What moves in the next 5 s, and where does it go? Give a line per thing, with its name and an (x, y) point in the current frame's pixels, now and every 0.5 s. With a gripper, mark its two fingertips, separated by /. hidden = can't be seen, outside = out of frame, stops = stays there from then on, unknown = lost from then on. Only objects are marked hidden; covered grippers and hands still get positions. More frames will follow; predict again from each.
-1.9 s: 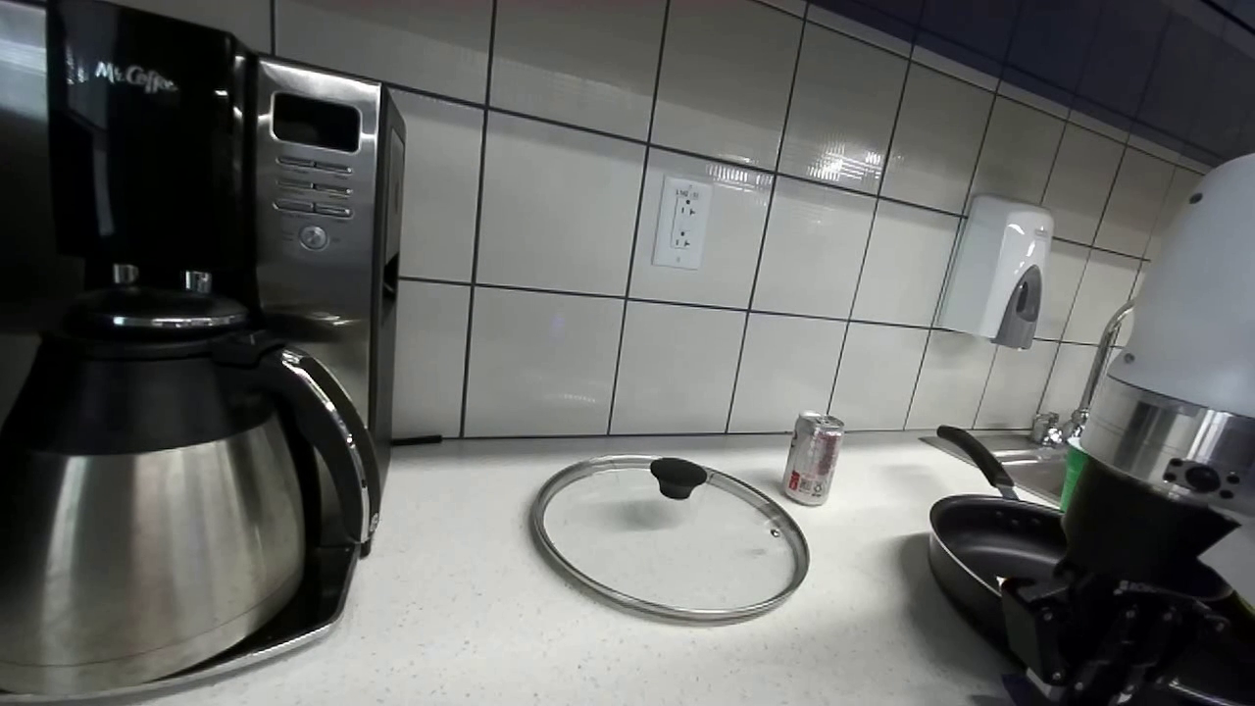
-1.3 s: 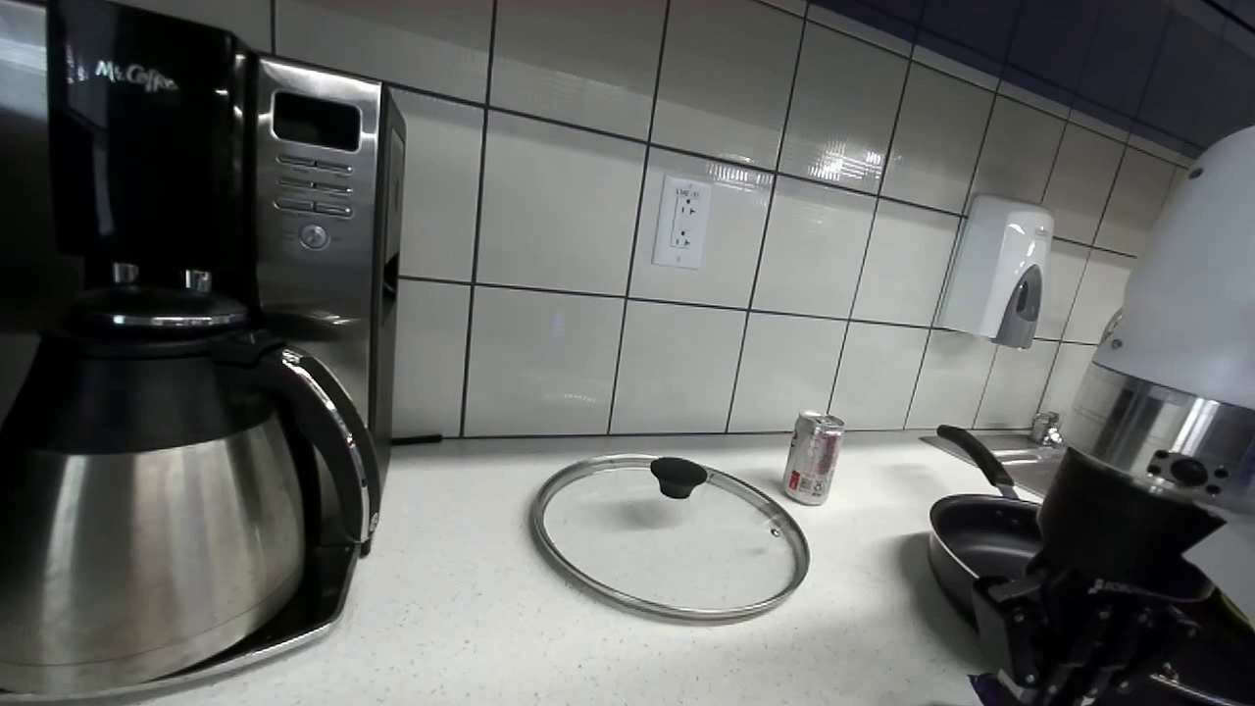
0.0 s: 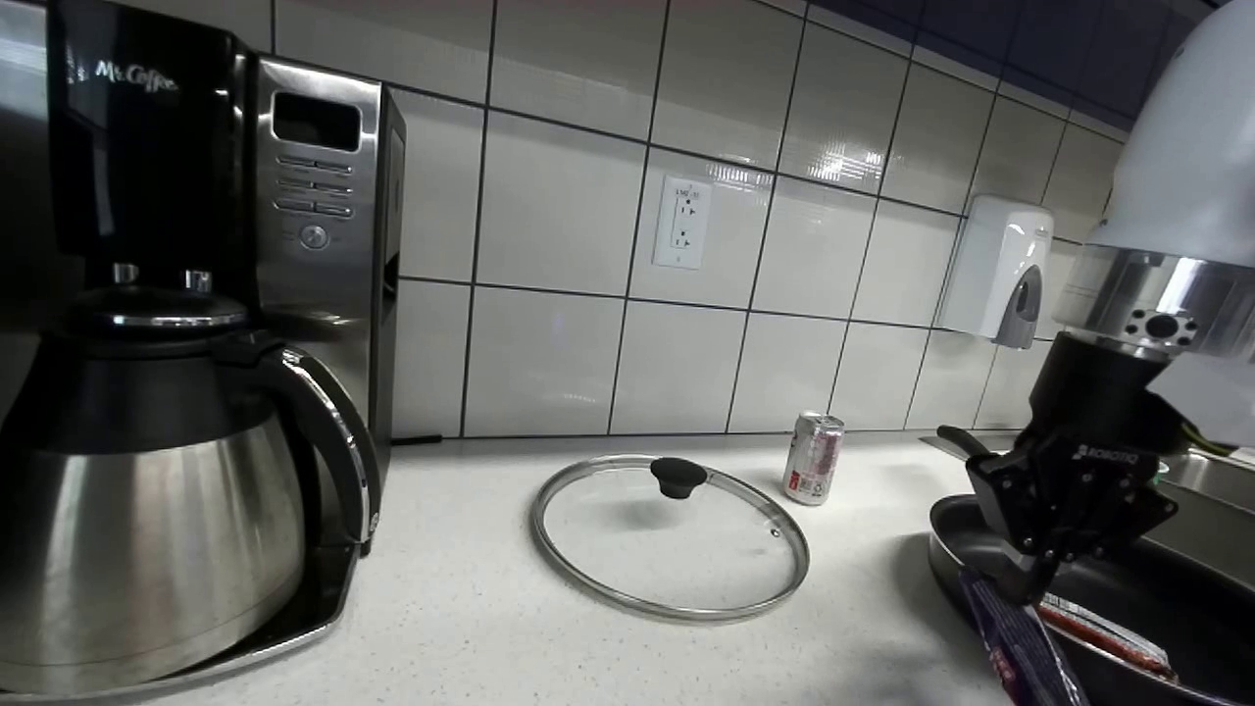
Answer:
purple snack packet: (1024, 651) (1034, 620) (1078, 569) (1140, 541) (1187, 553) (1193, 574) (1179, 594) (1164, 614) stops
gripper: (1013, 592)/(1011, 592) (1016, 554)/(1015, 553) (1051, 488)/(1049, 488) (1128, 478)/(1127, 478) (1182, 497)/(1181, 497) (1189, 514)/(1167, 510) (1202, 509)/(1123, 497) (1219, 512)/(1144, 513) outside/(1223, 551) stops

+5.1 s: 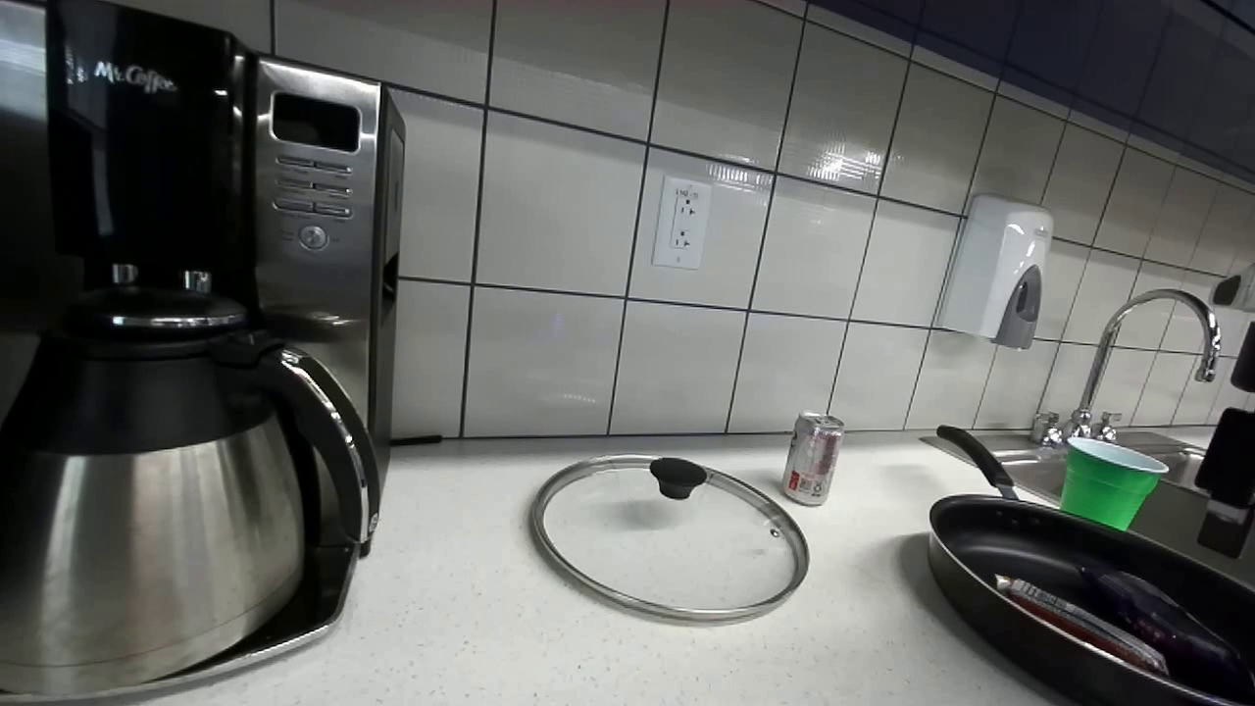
gripper: outside/(1223, 551) outside outside outside outside outside outside outside outside outside outside

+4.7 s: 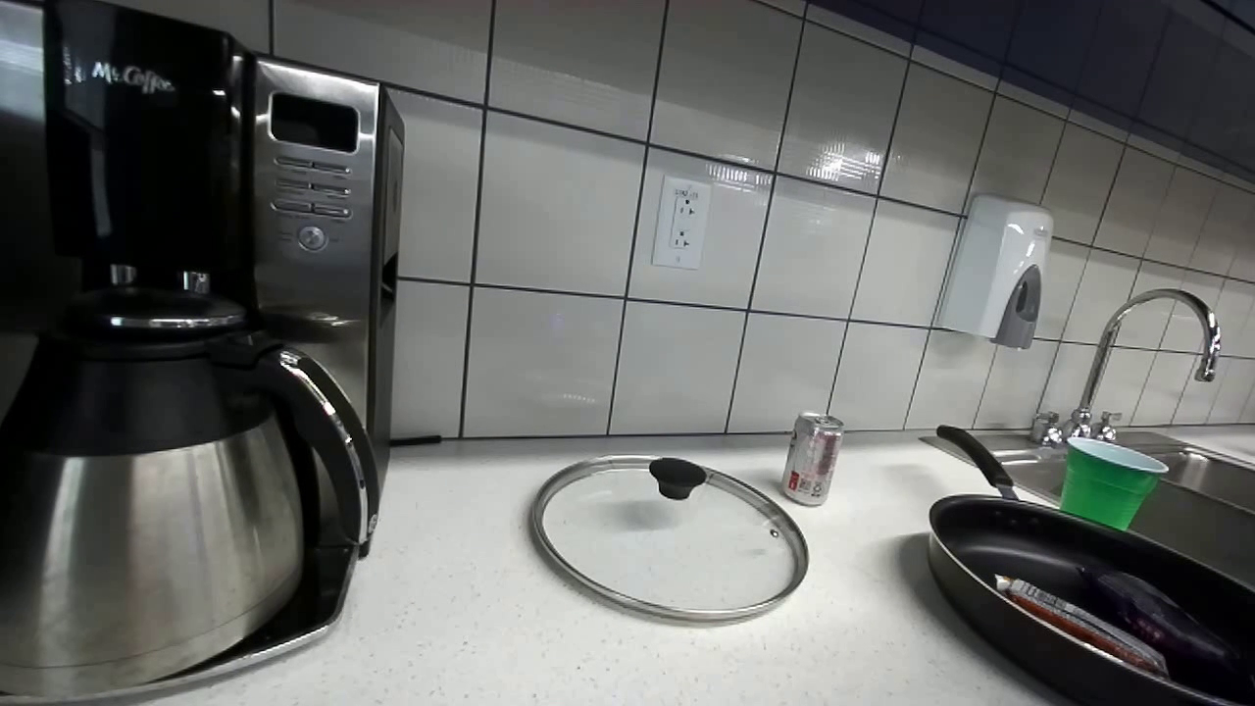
green snack packet: hidden hidden hidden (1247, 531) (1237, 502) (1204, 488) (1149, 490) (1122, 530) (1114, 573) (1098, 610) (1098, 610)
gripper: outside outside outside outside outside (1241, 496)/(1229, 505) (1172, 497)/(1159, 503) (1141, 531)/(1129, 538) (1134, 562)/(1120, 568) (1137, 540)/(1103, 552) (1142, 533)/(1105, 553)

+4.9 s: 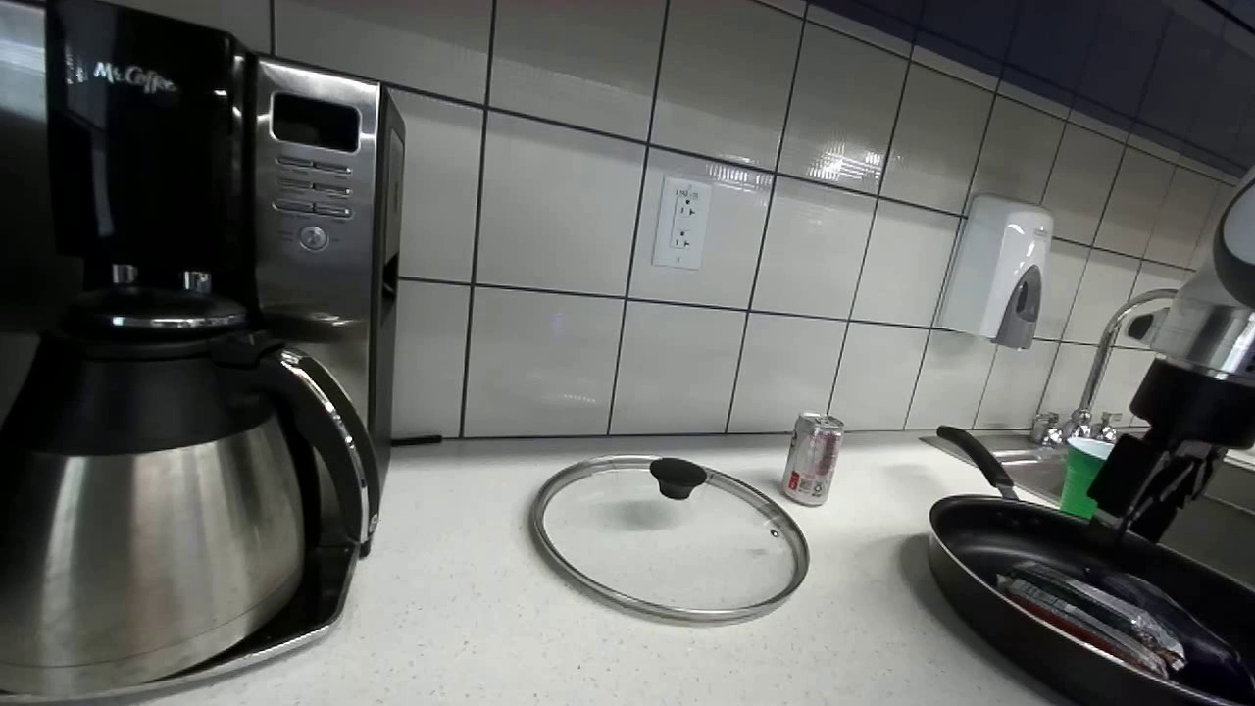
gripper: (1139, 534)/(1100, 549) (1127, 508)/(1095, 534) (1085, 470)/(1055, 497) (1010, 460)/(988, 495) (984, 454)/(965, 491) (984, 454)/(964, 491) (984, 454)/(964, 491) (984, 454)/(964, 491) (984, 454)/(964, 491) (984, 454)/(964, 491) (946, 438)/(925, 471)

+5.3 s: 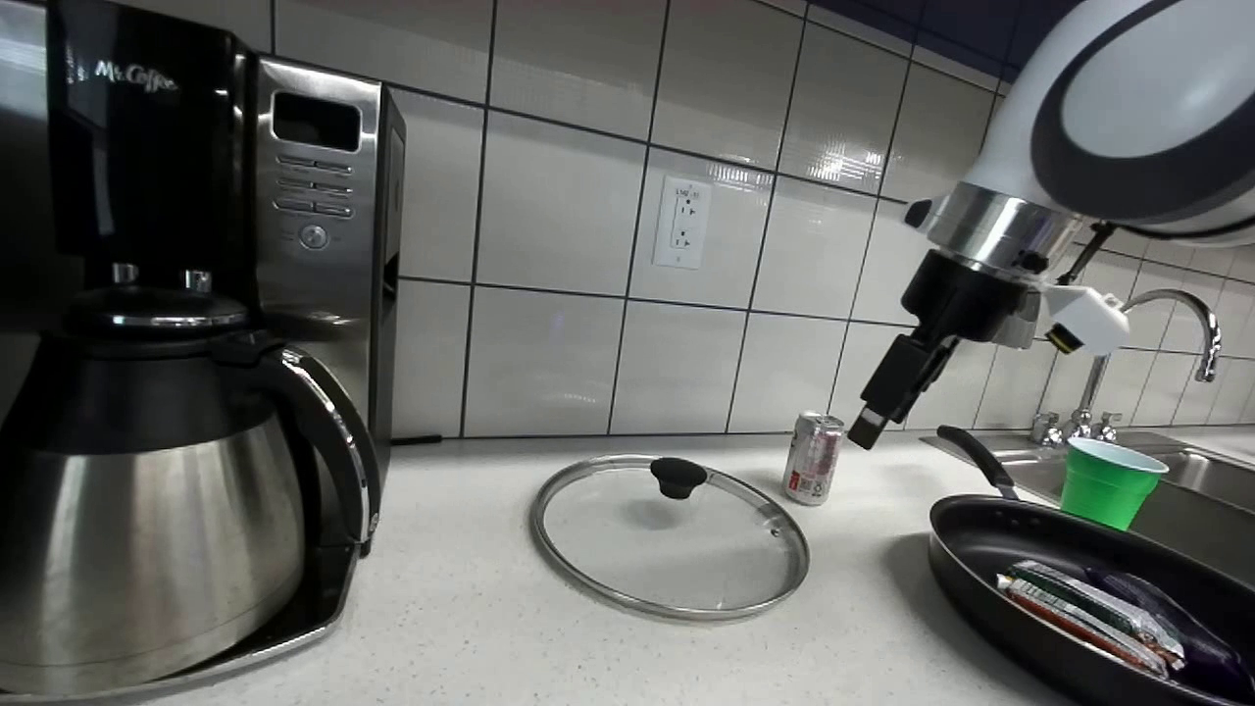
gripper: (887, 417)/(862, 443) (774, 399)/(746, 420) (748, 403)/(719, 423) (747, 403)/(718, 423) (748, 411)/(719, 432) (727, 411)/(698, 433) (713, 423)/(682, 445) (696, 445)/(664, 468) (684, 459)/(651, 484) (665, 459)/(647, 475) (663, 456)/(646, 470)

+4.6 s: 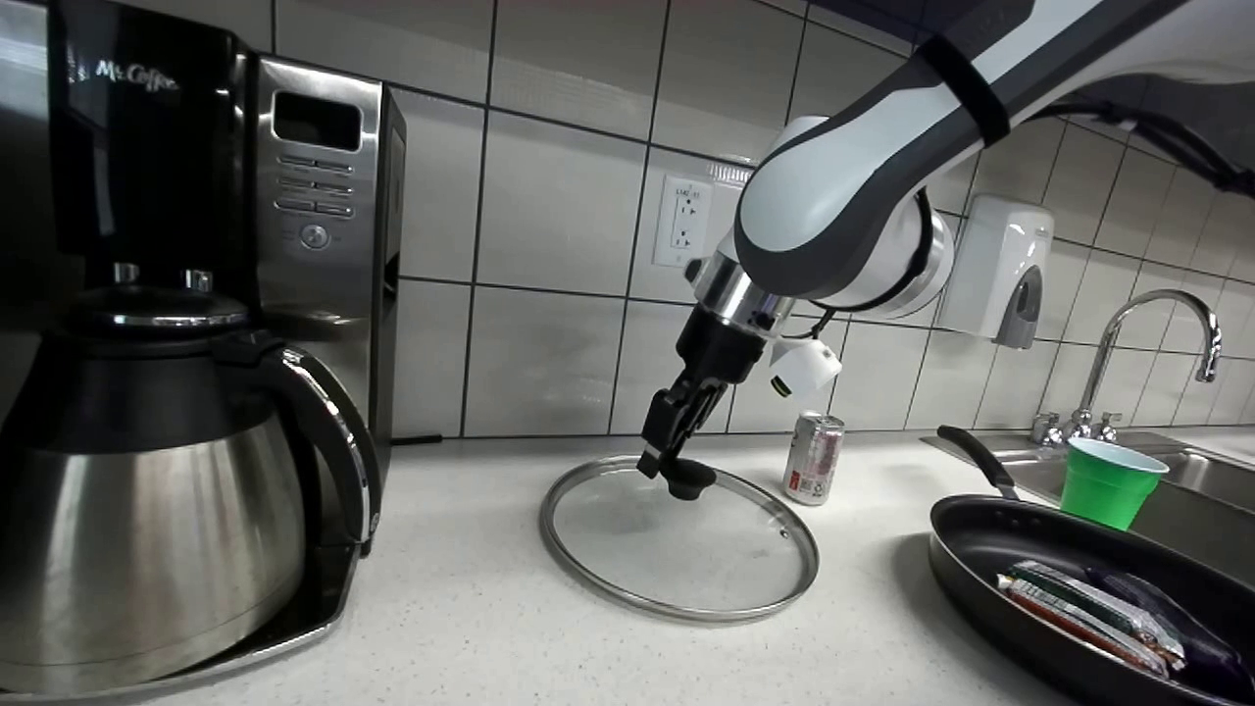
glass lid with black knob: (678, 535) (680, 536) (680, 537) (680, 537) (681, 537) (682, 536) (677, 526) (671, 505) (683, 494) (723, 497) (778, 508)
gripper: (662, 460)/(648, 472) (666, 452)/(646, 470) (679, 440)/(649, 468) (693, 453)/(665, 481) (700, 464)/(673, 493) (693, 476)/(675, 496) (690, 473)/(672, 492) (680, 440)/(662, 459) (690, 437)/(673, 457) (725, 431)/(710, 451) (778, 438)/(766, 461)

